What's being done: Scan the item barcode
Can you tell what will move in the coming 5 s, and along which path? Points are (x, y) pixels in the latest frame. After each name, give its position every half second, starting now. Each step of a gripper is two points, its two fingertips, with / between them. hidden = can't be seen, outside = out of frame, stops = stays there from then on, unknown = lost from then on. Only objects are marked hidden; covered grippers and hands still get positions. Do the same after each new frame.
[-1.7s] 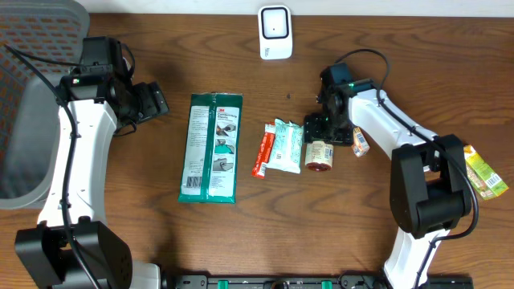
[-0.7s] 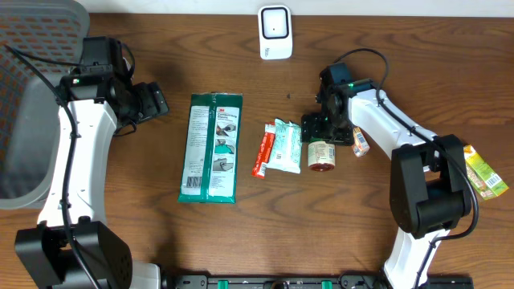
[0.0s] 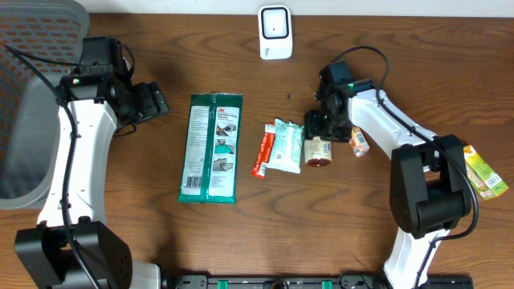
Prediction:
right gripper: (307, 136)/(332, 138) (307, 135)/(332, 137) (308, 134)/(332, 135) (307, 137)/(333, 136) (307, 142)/(333, 137) (306, 147)/(333, 138) (302, 147)/(334, 143) (297, 146)/(336, 149) (310, 137)/(347, 146) (316, 133)/(353, 144) (310, 133)/(347, 142)

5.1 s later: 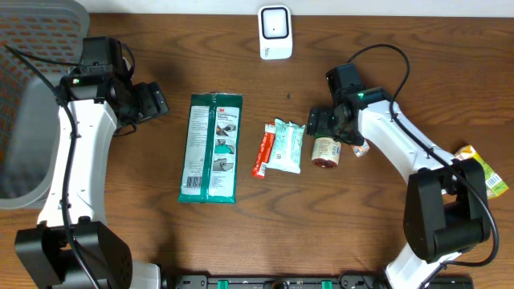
right gripper: (309, 132)/(346, 142) (306, 136)/(341, 142) (307, 137)/(337, 140) (304, 137)/(338, 132) (307, 133)/(341, 126) (309, 138)/(341, 128) (312, 143)/(341, 131) (311, 142)/(339, 130) (310, 143)/(337, 130) (312, 143)/(335, 133) (314, 141)/(336, 130)

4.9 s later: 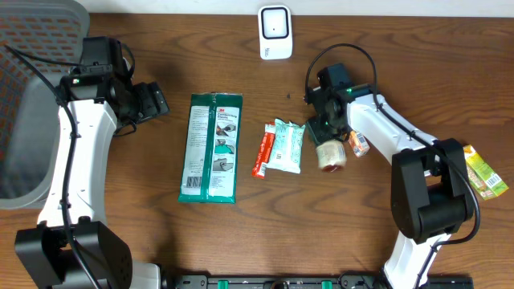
small jar with green lid: (330, 152) (343, 167) (351, 174) (356, 177) (356, 175) (356, 176) (357, 173) (357, 173) (356, 173) (355, 173) (349, 173)
right gripper: (314, 141)/(335, 131) (316, 140)/(344, 126) (318, 149)/(352, 137) (321, 156)/(360, 146) (325, 160)/(365, 152) (324, 170)/(363, 157) (325, 168)/(360, 150) (324, 177)/(361, 167) (330, 166)/(367, 169) (333, 163)/(370, 172) (328, 165)/(364, 173)

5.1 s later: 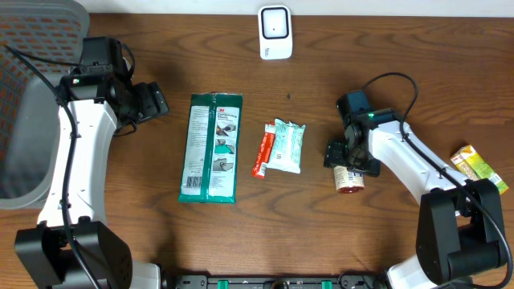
small jar with green lid: (348, 173) (347, 176) (348, 173) (349, 172) (349, 172) (349, 173) (345, 176) (328, 162) (325, 161) stops
right gripper: (327, 165)/(363, 173) (324, 167)/(357, 163) (326, 173)/(355, 160) (329, 177)/(353, 157) (333, 179)/(354, 157) (336, 183)/(355, 161) (332, 180)/(351, 162) (318, 166)/(338, 152) (315, 165)/(336, 151) (313, 164)/(336, 150) (314, 170)/(337, 153)

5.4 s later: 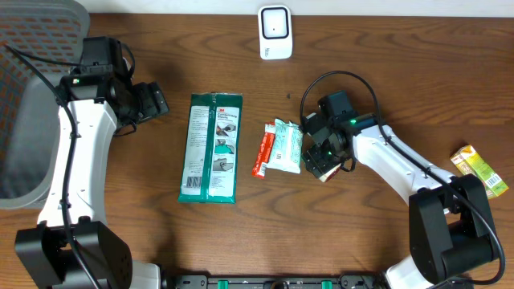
small jar with green lid: (322, 162) (321, 162) (320, 162) (320, 164) (327, 152) (329, 136) (328, 119) (328, 114) (324, 114) (320, 112) (321, 108)
right gripper: (314, 176)/(337, 155) (312, 175)/(334, 153) (314, 177)/(332, 154) (314, 177)/(331, 156) (319, 160)/(338, 144) (318, 140)/(341, 132) (315, 121)/(341, 121) (314, 115)/(342, 118) (311, 116)/(338, 119) (305, 115)/(341, 119) (320, 100)/(360, 103)

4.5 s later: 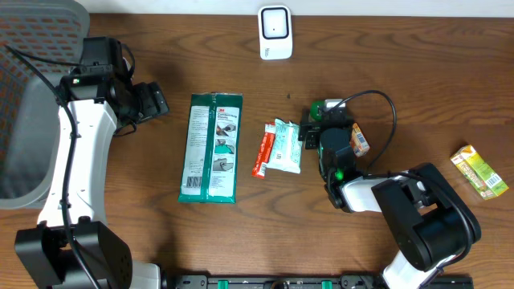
small jar with green lid: (320, 112) (321, 108) (321, 104) (321, 104) (321, 104) (321, 104) (322, 103) (324, 103) (327, 102) (324, 106) (326, 115)
right gripper: (304, 116)/(340, 120) (319, 101)/(359, 104) (335, 86)/(378, 88) (319, 69)/(360, 73) (306, 88)/(342, 93) (307, 95)/(338, 99) (310, 92)/(335, 95) (313, 92)/(339, 95) (313, 88)/(342, 90) (307, 93)/(338, 93) (309, 104)/(340, 104)

